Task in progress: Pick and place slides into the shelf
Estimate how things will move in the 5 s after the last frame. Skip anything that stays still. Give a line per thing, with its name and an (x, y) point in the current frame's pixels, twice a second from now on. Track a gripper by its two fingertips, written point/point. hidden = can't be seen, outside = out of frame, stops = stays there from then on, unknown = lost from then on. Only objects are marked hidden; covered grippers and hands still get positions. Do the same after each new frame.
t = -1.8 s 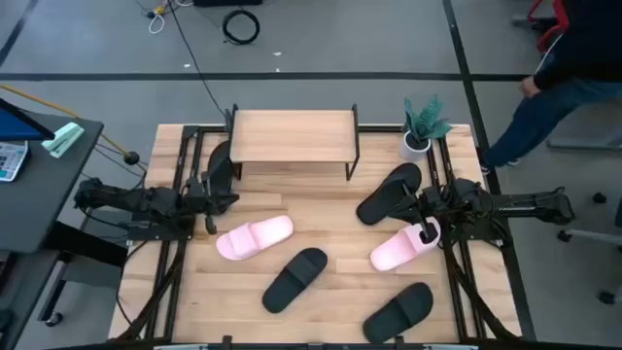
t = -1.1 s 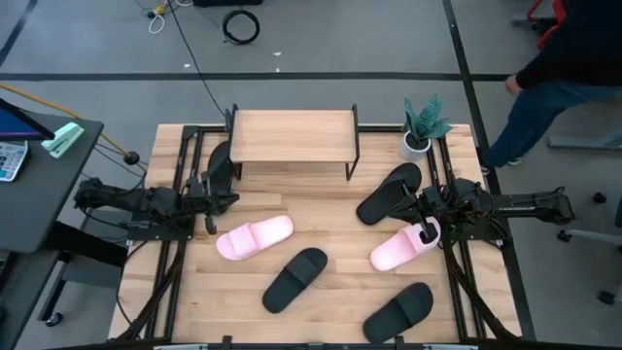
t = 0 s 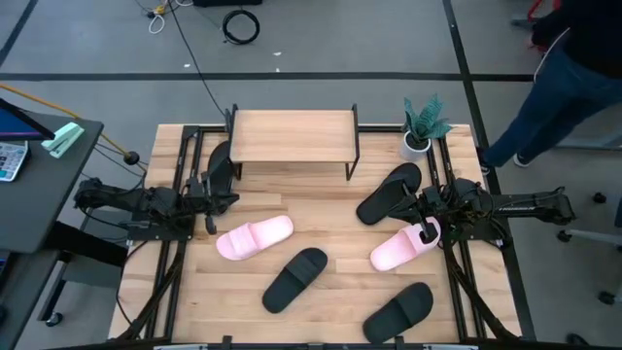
robot's left gripper: (239, 196)/(239, 198) (239, 196)/(239, 198) (239, 195)/(239, 196) (239, 195)/(239, 196) (238, 194)/(238, 195) (221, 174)/(221, 178) (245, 180)/(247, 191) (268, 196)/(270, 205) stops
robot's right gripper: (388, 215)/(388, 214) (388, 215)/(388, 214) (388, 215)/(388, 214) (388, 215)/(388, 214) (388, 215)/(388, 214) (388, 215)/(388, 214) (388, 215)/(388, 214) (388, 215)/(388, 214) (389, 214)/(388, 213) (447, 216)/(446, 214) (378, 215)/(378, 214)

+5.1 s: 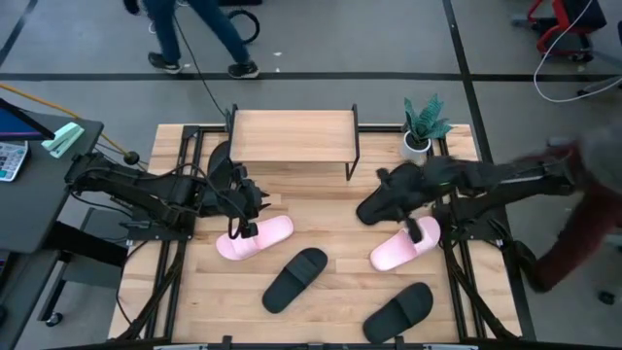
pink slide: (405, 244) (405, 244) (405, 244) (405, 244) (405, 244) (405, 244) (405, 244) (406, 244) (406, 243) (399, 247) (356, 251)
robot's right gripper: (364, 221)/(363, 220) (354, 240)/(354, 239) (394, 234)/(396, 230) (397, 241)/(401, 236) (409, 250)/(413, 245) (405, 238)/(409, 233) (411, 237)/(415, 232) (414, 237)/(418, 233) (422, 231)/(424, 230) (408, 236)/(408, 235) (365, 233)/(365, 233)

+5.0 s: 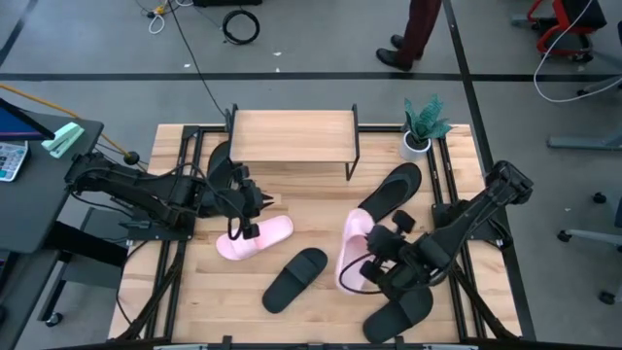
pink slide: (356, 251) (340, 171) (340, 125) stops
robot's left gripper: (273, 198)/(273, 202) (277, 197)/(278, 200) (278, 197)/(279, 200) (278, 197)/(278, 200) (278, 197)/(278, 200) (276, 197)/(277, 201) (273, 221)/(274, 225) (261, 248)/(261, 256) (235, 248)/(237, 259) (228, 250)/(230, 257) (228, 258)/(232, 263)
robot's right gripper: (365, 233)/(365, 233) (343, 160)/(344, 159) (343, 114)/(343, 113) (343, 115)/(343, 114) (342, 113)/(344, 109) (323, 144)/(325, 139) (314, 246)/(313, 240) (311, 236)/(310, 230) (312, 229)/(312, 223) (284, 237)/(283, 232) (265, 241)/(265, 236)

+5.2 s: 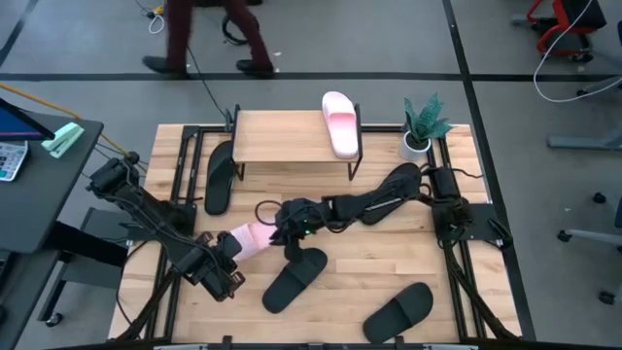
pink slide: (254, 237) (254, 237) (254, 237) (254, 237) (254, 237) (258, 241) (276, 225) (296, 211) stops
robot's left gripper: (230, 258)/(233, 263) (236, 257)/(238, 262) (236, 257)/(238, 261) (236, 257)/(238, 261) (236, 256)/(238, 260) (236, 256)/(238, 260) (240, 261)/(242, 263) (242, 262)/(243, 265) (258, 246)/(260, 257) (283, 224)/(285, 235) (284, 218)/(286, 228)
robot's right gripper: (270, 245)/(270, 240) (287, 214)/(290, 210) (289, 224)/(291, 220) (288, 220)/(290, 216) (287, 223)/(289, 219) (286, 220)/(287, 220) (288, 187)/(288, 187) (301, 208)/(301, 208) (307, 222)/(307, 219) (314, 218)/(315, 212) (315, 212)/(316, 206)

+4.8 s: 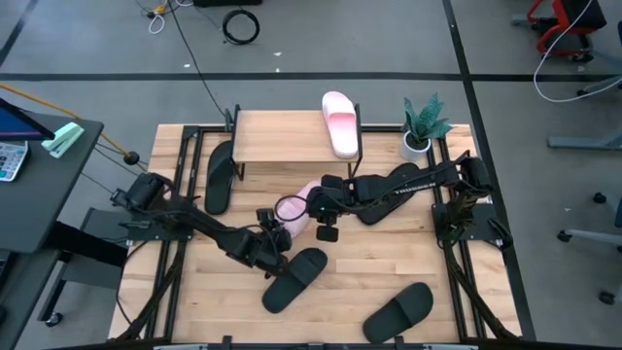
pink slide: (299, 209) (300, 207) (300, 205) (296, 226) (289, 244) (282, 262) (285, 260) (296, 261) (297, 259) (306, 205) (310, 141)
robot's left gripper: (283, 223)/(285, 233) (285, 213)/(287, 221) (290, 211)/(290, 212) (282, 224)/(282, 224) (265, 237)/(265, 238) (264, 251)/(264, 252) (266, 251)/(266, 251) (274, 243)/(274, 244) (275, 238)/(275, 242) (272, 217)/(275, 229) (270, 212)/(274, 224)
robot's right gripper: (315, 215)/(316, 209) (314, 211)/(315, 205) (314, 211)/(315, 205) (315, 212)/(316, 206) (310, 240)/(309, 234) (303, 248)/(301, 243) (294, 247)/(290, 239) (287, 247)/(284, 239) (287, 243)/(286, 242) (309, 195)/(309, 194) (314, 120)/(314, 119)

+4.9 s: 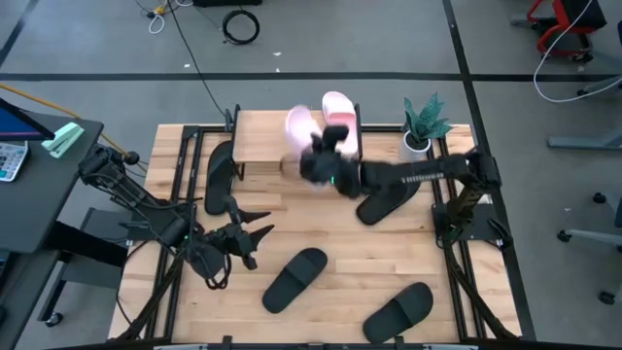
pink slide: (309, 146) (315, 122) (316, 121) (316, 125) stops
robot's left gripper: (270, 212)/(274, 224) (272, 204)/(275, 215) (273, 190)/(277, 200) (273, 191)/(277, 199) (273, 191)/(277, 199) (273, 191)/(277, 199) (273, 191)/(277, 199) (275, 196)/(278, 204) (283, 257)/(280, 266) (295, 268)/(289, 280) (299, 264)/(294, 276)
robot's right gripper: (312, 134)/(313, 133) (321, 100)/(322, 100) (321, 109)/(321, 107) (319, 113)/(322, 106) (318, 116)/(321, 109) (315, 113)/(319, 107) (311, 116)/(315, 109) (312, 141)/(315, 133) (346, 221)/(348, 213) (353, 239)/(356, 230) (350, 239)/(353, 230)

